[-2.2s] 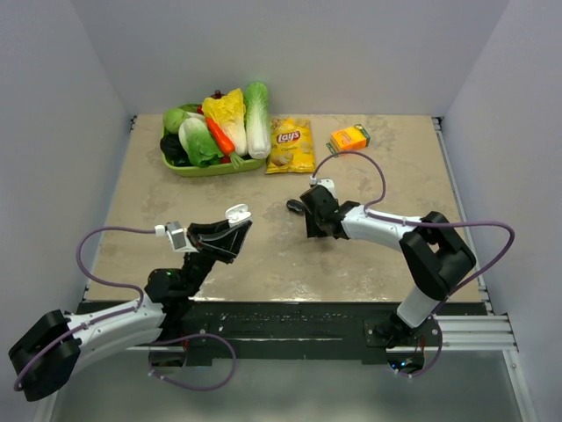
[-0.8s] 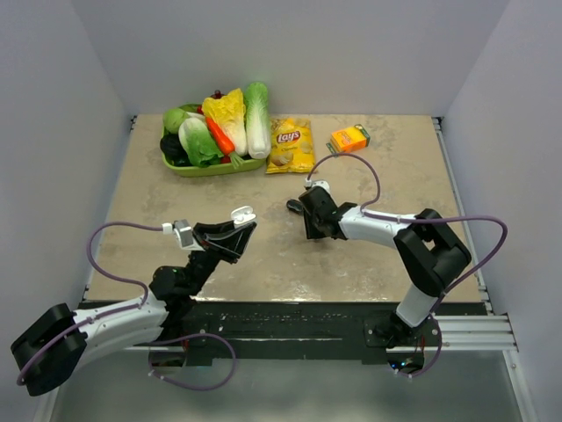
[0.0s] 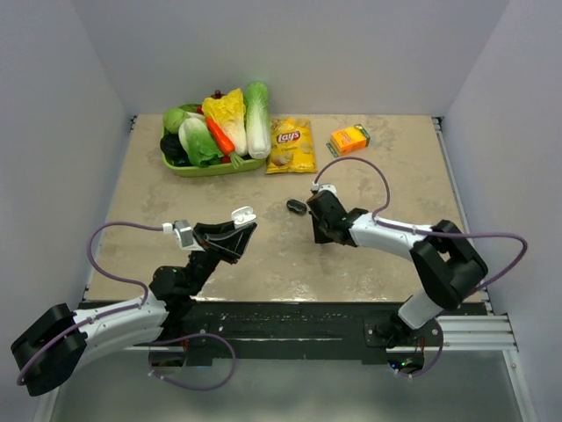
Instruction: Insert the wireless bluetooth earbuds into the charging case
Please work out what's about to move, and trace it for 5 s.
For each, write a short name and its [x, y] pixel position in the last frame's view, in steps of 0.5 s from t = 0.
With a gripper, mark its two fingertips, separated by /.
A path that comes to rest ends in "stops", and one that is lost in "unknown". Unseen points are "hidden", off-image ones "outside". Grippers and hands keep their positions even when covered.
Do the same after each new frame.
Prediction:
white charging case: [243, 215] [252, 221] [276, 209] [298, 191] [306, 187] [306, 186] [307, 186] [309, 184] [311, 182] stops
robot's left gripper: [250, 218]/[254, 222] [255, 220]/[260, 224] [281, 203]/[286, 210] [306, 193]/[311, 202] [313, 187]/[317, 196] [313, 188]/[317, 197] [313, 187]/[317, 196] [314, 185]/[318, 195] [317, 182]/[321, 192] stops
robot's right gripper: [318, 235]/[321, 234] [316, 188]/[319, 187] [323, 174]/[326, 172] [327, 172]/[330, 170] [320, 179]/[322, 176] [318, 180]/[320, 177] [319, 180]/[321, 177] [320, 179]/[322, 177] stops

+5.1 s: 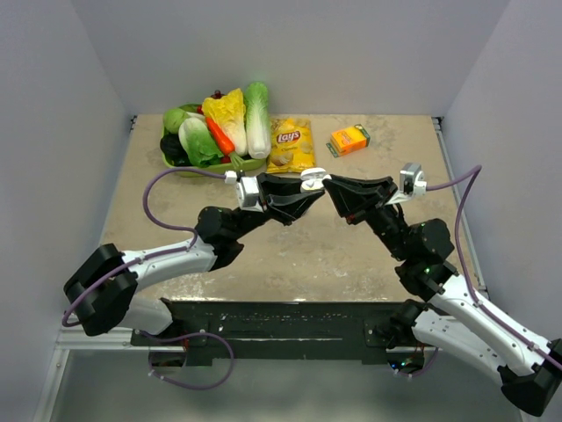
white charging case: [313, 179] [313, 178] [312, 178] [311, 178] [310, 178] [307, 178] [308, 179] [309, 178] [310, 177] [310, 175] [305, 171]
white earbud: [327, 178] [326, 178] [325, 178] [323, 178] [322, 178] [320, 178] [320, 178] [321, 177] [322, 176] [321, 174] [317, 170]
robot's left gripper: [319, 179]/[323, 189] [319, 178]/[323, 187] [318, 176]/[322, 185] [317, 175]/[322, 184] [315, 179]/[320, 188] [312, 179]/[316, 188] [313, 179]/[318, 188] [314, 179]/[319, 188] [313, 175]/[318, 183] [315, 176]/[320, 185] [309, 171]/[314, 180]
robot's right gripper: [323, 180]/[326, 177] [320, 182]/[328, 175] [315, 183]/[328, 171] [314, 178]/[328, 167] [340, 153]/[350, 151] [334, 170]/[347, 169] [328, 173]/[341, 170] [325, 175]/[338, 172] [323, 178]/[336, 175] [320, 177]/[336, 171] [312, 172]/[329, 164]

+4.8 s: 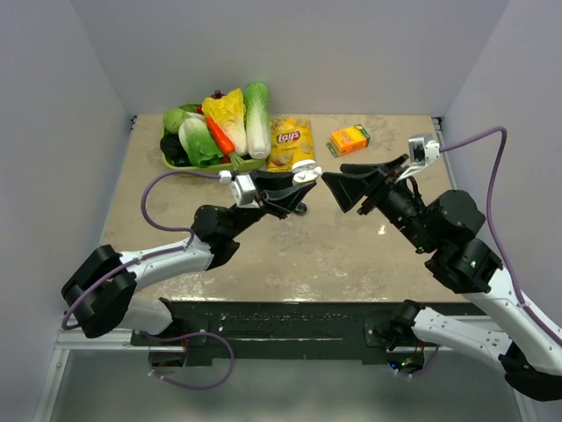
white charging case: [306, 171] [305, 171] [303, 169] [303, 169] [303, 169] [301, 168] [300, 167] [299, 165] [300, 169] [293, 176] [292, 178]
white earbud: [317, 171] [316, 170] [314, 168] [314, 168] [314, 168] [313, 167] [312, 166] [308, 165] [308, 171] [302, 178] [301, 180]
robot's left gripper: [310, 172]/[315, 180] [309, 171]/[314, 180] [307, 169]/[313, 178] [309, 170]/[314, 179] [306, 169]/[311, 177] [306, 169]/[311, 177] [305, 168]/[310, 177] [304, 166]/[309, 175] [305, 170]/[310, 178] [296, 176]/[301, 185] [297, 178]/[302, 187]
robot's right gripper: [322, 172]/[338, 164] [304, 176]/[322, 169] [300, 178]/[318, 171] [293, 181]/[309, 172] [315, 171]/[335, 165] [301, 175]/[321, 168] [296, 174]/[315, 167] [289, 180]/[307, 171] [295, 181]/[314, 171] [313, 178]/[336, 172] [310, 183]/[334, 176]

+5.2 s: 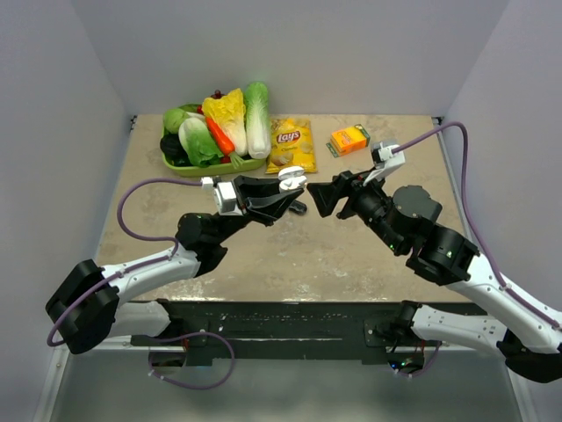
white charging case: [292, 178] [292, 178] [292, 178] [293, 189] [296, 208] [293, 205] [280, 196] [260, 209] [257, 219] stops
white earbud: [301, 180] [300, 180] [298, 180] [298, 192] [301, 211] hidden hidden hidden hidden hidden hidden
robot's left gripper: [297, 178]/[302, 187] [298, 178]/[302, 187] [298, 179]/[302, 188] [297, 188]/[301, 197] [303, 210]/[305, 220] [302, 204]/[305, 214] [280, 187]/[285, 192] [262, 215]/[267, 214] [258, 222]/[264, 220] [241, 225]/[253, 218] [226, 231]/[245, 225]
robot's right gripper: [309, 183]/[332, 176] [304, 183]/[328, 176] [298, 180]/[322, 172] [320, 168]/[341, 161] [289, 178]/[297, 175] [292, 192]/[302, 186] [316, 193]/[335, 189] [314, 209]/[333, 204] [315, 212]/[334, 207] [315, 212]/[335, 207] [318, 217]/[343, 212]

